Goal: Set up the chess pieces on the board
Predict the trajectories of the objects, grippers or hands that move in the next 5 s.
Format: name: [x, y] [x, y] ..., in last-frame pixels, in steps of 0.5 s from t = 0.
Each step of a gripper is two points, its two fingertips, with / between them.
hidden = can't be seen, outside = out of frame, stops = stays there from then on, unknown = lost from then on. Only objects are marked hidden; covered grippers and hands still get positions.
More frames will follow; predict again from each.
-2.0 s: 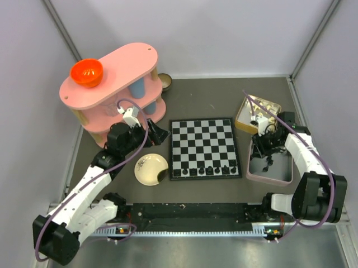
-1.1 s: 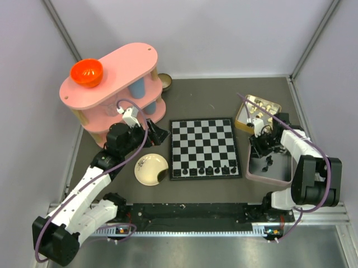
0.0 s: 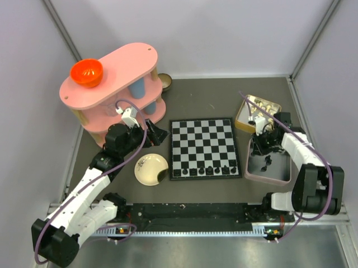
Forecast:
black chess pawn: [253, 154] [242, 151] [226, 155] [224, 158] [224, 162] stops
robot's left gripper: [155, 133]/[169, 132] [155, 133]/[169, 132] [153, 133]/[166, 131] [153, 134]/[166, 132] [152, 134]/[166, 132] [152, 135]/[166, 132] [151, 135]/[165, 133] [158, 133]/[171, 132] [173, 131]/[185, 133] [210, 134]/[220, 141] [265, 162]/[271, 167]
robot's right gripper: [254, 153]/[254, 153] [239, 147]/[240, 146] [224, 156]/[224, 155] [224, 158]/[224, 157] [224, 161]/[225, 160] [224, 163]/[225, 161] [225, 152]/[227, 149] [256, 148]/[259, 146] [270, 157]/[274, 156] [275, 146]/[279, 146] [286, 134]/[290, 134]

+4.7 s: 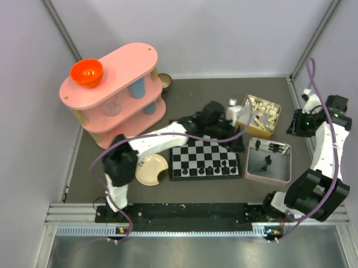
black chess pawn: [264, 168] [264, 168] [264, 168] [264, 168] [264, 168] hidden hidden hidden hidden hidden [215, 159]
robot's left gripper: [239, 146]/[246, 152] [269, 165]/[276, 170] [265, 161]/[270, 164] [264, 165]/[269, 168] [265, 165]/[269, 168] [264, 166]/[267, 169] [265, 166]/[266, 167] [262, 157]/[263, 158] [241, 147]/[242, 148] [216, 149]/[217, 149] [215, 157]/[216, 157]
robot's right gripper: [287, 133]/[291, 133] [287, 135]/[291, 136] [284, 141]/[287, 142] [283, 141]/[287, 142] [284, 142]/[288, 143] [284, 142]/[288, 143] [283, 143]/[286, 144] [282, 143]/[286, 144] [279, 146]/[283, 147] stops

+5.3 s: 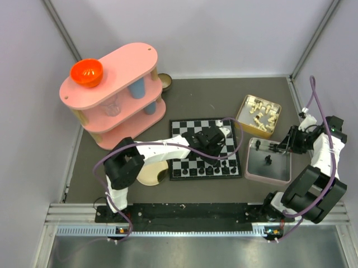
black chess pawn: [269, 162] [269, 162] [269, 162] [269, 162] [269, 162] [269, 162] [269, 162] [269, 162] [269, 162] [269, 161] [264, 157]
robot's left gripper: [214, 161]/[215, 162] [215, 162]/[216, 162] [216, 161]/[217, 162] [216, 161]/[218, 162] [216, 161]/[219, 163] [214, 157]/[219, 160] [212, 140]/[221, 145] [184, 124]/[198, 128] [179, 122]/[194, 126] [178, 123]/[192, 126] [171, 120]/[186, 124]
robot's right gripper: [278, 148]/[281, 149] [278, 147]/[282, 148] [278, 148]/[282, 149] [278, 148]/[282, 149] [278, 148]/[282, 149] [278, 147]/[282, 148] [277, 149]/[282, 150] [271, 161]/[275, 160] [270, 163]/[274, 162] [271, 161]/[271, 161] [269, 154]/[270, 153]

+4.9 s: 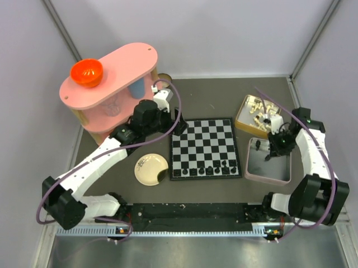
black chess pawn: [268, 158] [226, 149] [210, 155] [208, 158] [208, 161] stops
robot's left gripper: [172, 121]/[187, 125] [143, 122]/[162, 120] [133, 134]/[151, 130] [133, 136]/[151, 132] [132, 137]/[150, 133] [132, 138]/[150, 133] [132, 138]/[150, 133] [133, 138]/[151, 133] [133, 138]/[151, 133] [136, 135]/[154, 131] [139, 134]/[157, 130]
robot's right gripper: [271, 156]/[272, 156] [228, 148]/[228, 147] [211, 154]/[211, 153] [208, 157]/[208, 157] [209, 161]/[209, 160] [209, 162]/[210, 161] [209, 163]/[210, 160] [208, 163]/[210, 158] [208, 157]/[210, 151] [214, 144]/[217, 139] [230, 130]/[234, 125]

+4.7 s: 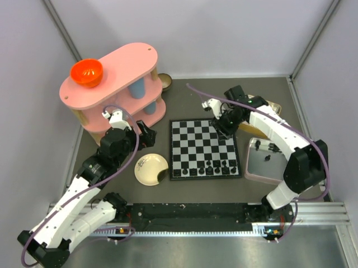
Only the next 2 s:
robot's left gripper: [137, 135]/[155, 131] [141, 131]/[159, 129] [139, 116]/[159, 117] [133, 106]/[155, 108] [134, 103]/[155, 105]
robot's right gripper: [220, 138]/[223, 134] [239, 123]/[248, 116] [259, 109]/[277, 102] [277, 96]/[300, 95] [282, 93]/[306, 95]

